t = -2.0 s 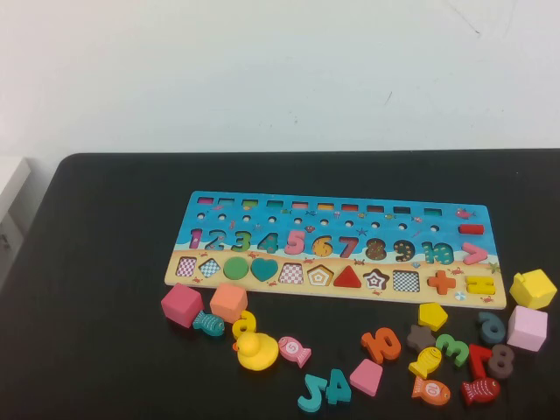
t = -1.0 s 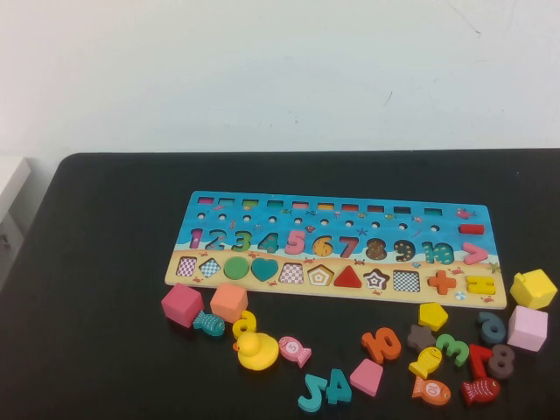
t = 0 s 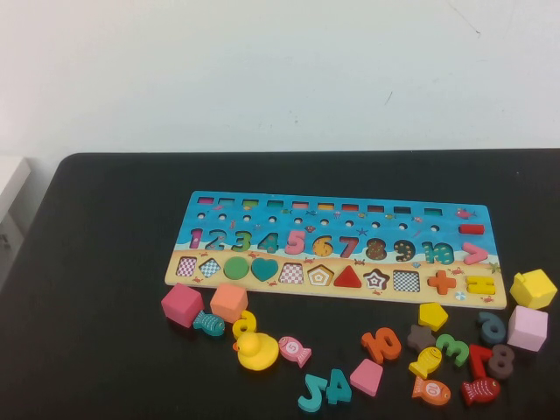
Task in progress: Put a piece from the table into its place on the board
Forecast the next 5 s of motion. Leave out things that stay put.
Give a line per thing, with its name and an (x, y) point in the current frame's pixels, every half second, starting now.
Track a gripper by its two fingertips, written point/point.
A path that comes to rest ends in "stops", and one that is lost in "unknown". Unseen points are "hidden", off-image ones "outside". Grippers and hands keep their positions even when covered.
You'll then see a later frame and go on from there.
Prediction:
robot's right gripper: outside outside outside outside outside outside (537, 319)/(538, 318) (439, 293)/(440, 291) (428, 308)/(440, 283) (425, 317)/(444, 299) (423, 317)/(442, 300)

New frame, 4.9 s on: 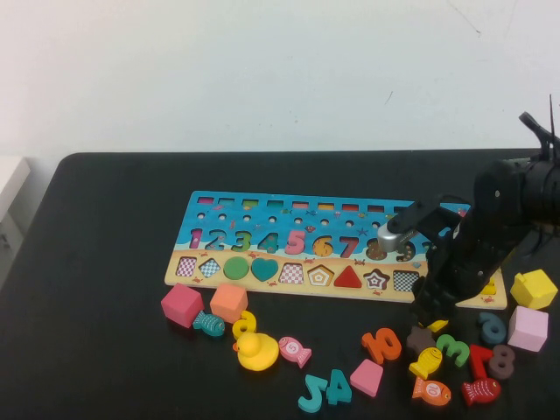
yellow pentagon piece: (434, 318) (433, 317) (441, 316) (444, 316) (444, 316) (445, 318) (429, 272) (383, 231) (318, 275) (326, 266) (318, 273)
robot's right gripper: (423, 318)/(442, 300) (423, 316)/(440, 300) (431, 311)/(454, 294) (431, 314)/(456, 297) (429, 319)/(453, 302) (434, 320)/(453, 306) (426, 283)/(445, 270) (380, 223)/(401, 213) (307, 270)/(328, 264) (317, 262)/(339, 256) (307, 273)/(330, 268)

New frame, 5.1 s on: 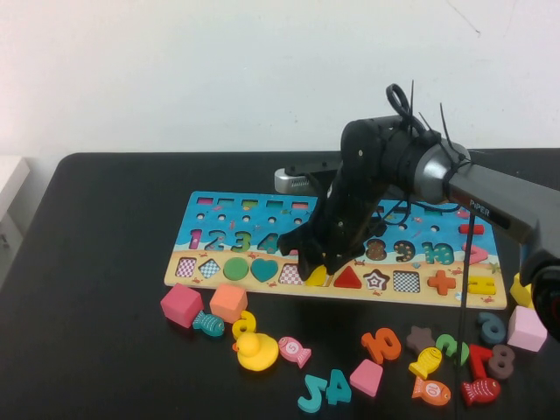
yellow pentagon piece: (316, 275) (313, 275) (319, 275) (326, 272) (326, 269) (326, 272) (325, 276) (326, 276) (327, 276) (328, 277) (332, 278)
robot's right gripper: (303, 274)/(326, 269) (300, 273)/(324, 268) (301, 274)/(324, 269) (313, 266)/(337, 261) (313, 269)/(337, 265) (313, 270)/(339, 267) (311, 278)/(337, 274) (315, 277)/(340, 273) (316, 277)/(341, 272) (316, 277)/(342, 273) (320, 256)/(351, 248)

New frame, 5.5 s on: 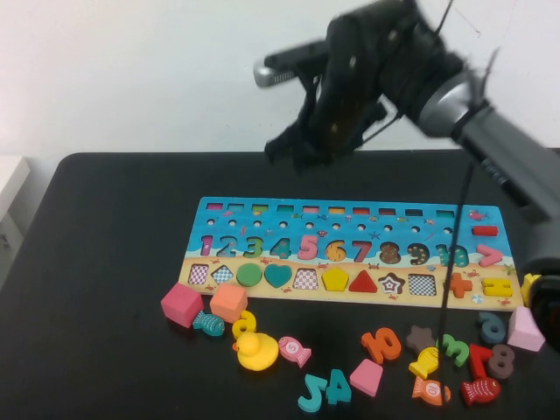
robot's right gripper: (301, 165)/(324, 156) outside outside outside (536, 23)/(538, 21) outside outside outside outside outside outside

